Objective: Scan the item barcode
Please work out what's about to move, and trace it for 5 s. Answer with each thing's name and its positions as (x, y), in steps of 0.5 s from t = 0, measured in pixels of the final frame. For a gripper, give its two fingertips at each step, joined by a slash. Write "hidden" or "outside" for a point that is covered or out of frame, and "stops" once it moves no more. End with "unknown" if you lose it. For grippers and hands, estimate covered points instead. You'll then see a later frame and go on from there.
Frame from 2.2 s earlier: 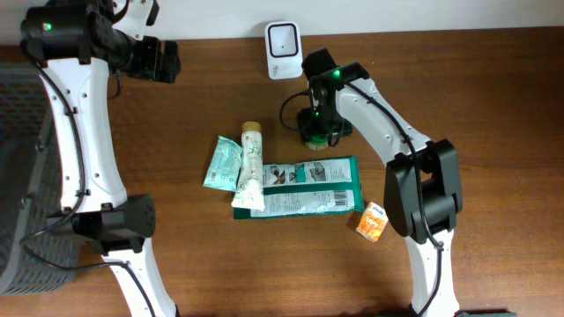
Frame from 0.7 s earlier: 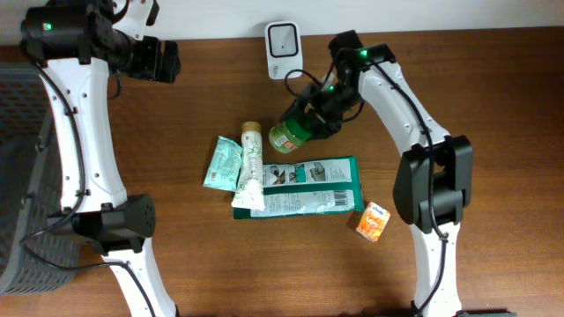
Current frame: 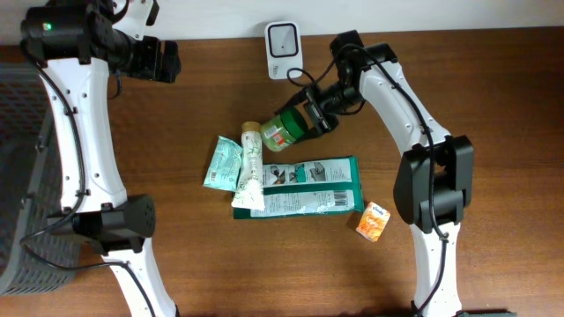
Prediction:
jar with green lid: (283, 130) hidden hidden hidden (367, 79) (473, 126) (481, 149) (482, 148) hidden hidden (483, 148)
small orange tissue pack: (373, 222) (373, 222) (373, 222) (373, 222) (373, 222) (373, 222) (373, 222) (373, 222) (373, 222) (373, 222) (373, 210)
robot's right gripper: (280, 117)/(291, 136) (291, 52)/(309, 55) (276, 13)/(297, 10) (278, 19)/(298, 15) (331, 62)/(353, 61) (464, 112)/(484, 122) (472, 134)/(500, 150) (487, 97)/(528, 121) (366, 117)/(414, 123) (339, 207)/(389, 204) (357, 250)/(357, 250)

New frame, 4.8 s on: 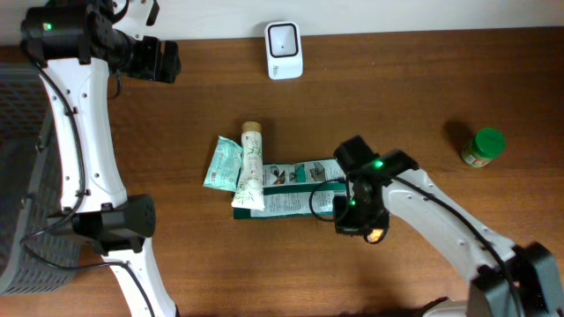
small orange tissue pack: (373, 222) (374, 193) (365, 170) (370, 168) (367, 157) (363, 144) (360, 143) (339, 114) (350, 136) (323, 68) (302, 14)
robot's right gripper: (346, 234)/(347, 234) (387, 226)/(388, 226) (377, 158)/(386, 161) (384, 178)/(384, 178) (387, 157)/(388, 157) (370, 139)/(386, 147) (366, 148)/(366, 148) (347, 121)/(347, 121) (357, 142)/(357, 142) (344, 137)/(345, 137) (301, 26)/(301, 26)

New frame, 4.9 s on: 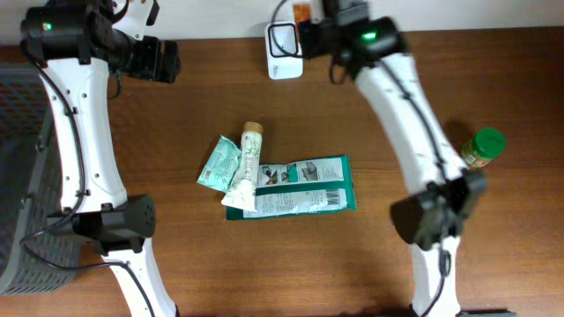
small orange tissue pack: (302, 14) hidden hidden (428, 110) (452, 139) (455, 144) stops
light teal wipes packet: (219, 164) (219, 164) (219, 164) (219, 164) (219, 164) (219, 164) (219, 164) (219, 164) (219, 164) (227, 160) (258, 115)
white tube with gold cap: (246, 167) (246, 167) (246, 167) (246, 167) (246, 167) (246, 167) (246, 167) (247, 168) (253, 171) (257, 171) (260, 171)
robot's right gripper: (311, 29)/(311, 29) (295, 38)/(295, 38) (294, 38)/(294, 38) (411, 96)/(412, 96) (462, 135)/(467, 137) (418, 116)/(429, 120) (279, 139)/(298, 138) (219, 147)/(236, 139) (223, 164)/(236, 155) (223, 155)/(224, 155) (285, 69)/(285, 69)

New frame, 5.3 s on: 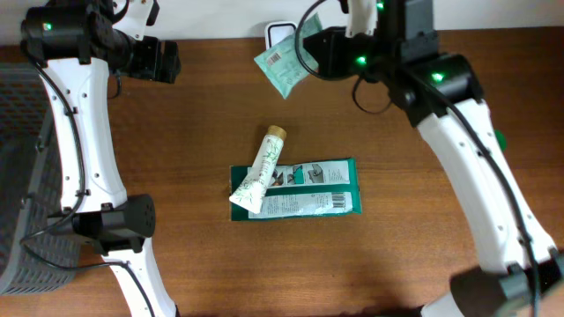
light teal wipes packet: (288, 57) (340, 86) (342, 94) (308, 48) (291, 21) (286, 17) (284, 16) (272, 29) (254, 56) (361, 118) (438, 119)
robot's right gripper: (311, 44)/(311, 43) (375, 95)/(375, 95) (359, 87)/(359, 87) (322, 43)/(323, 43) (298, 7)/(299, 7) (286, 17)/(287, 17) (280, 28)/(280, 27) (280, 10)/(280, 10) (257, 24)/(258, 24) (365, 125)/(365, 125) (461, 104)/(462, 104)

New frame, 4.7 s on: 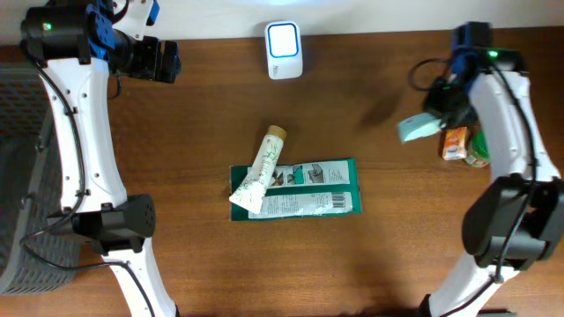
light teal wipes packet: (420, 127) (450, 114) stops
robot's right gripper: (439, 115)/(439, 115) (461, 105)/(476, 112) (418, 82)/(446, 88) (289, 143)/(289, 143) (267, 149)/(268, 149) (265, 154)/(265, 154) (258, 162)/(258, 162) (257, 170)/(257, 170) (262, 162)/(262, 162) (256, 166)/(257, 166) (248, 177)/(250, 177)

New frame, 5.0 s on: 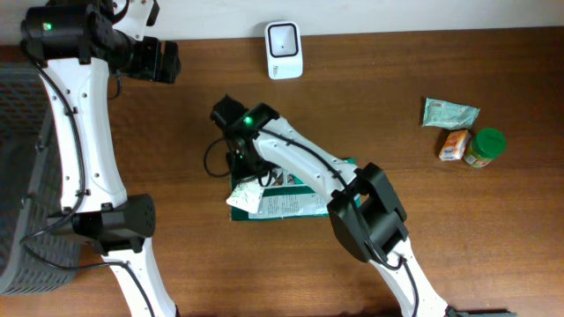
white tube with gold cap: (256, 170) (269, 174) (263, 178) (255, 180) (254, 180) (253, 179) hidden (315, 148) hidden hidden hidden
flat green and white package: (295, 189) (309, 183) (308, 184) (308, 184) (308, 184) (308, 185) (317, 183) stops
robot's right gripper: (248, 177)/(250, 177) (262, 154)/(276, 151) (263, 171)/(273, 171) (260, 166)/(276, 165) (252, 172)/(269, 171) (258, 173)/(258, 173) (308, 135)/(308, 135) (260, 190)/(275, 170) (308, 148)/(327, 126) (321, 165)/(338, 141) (328, 156)/(332, 151)

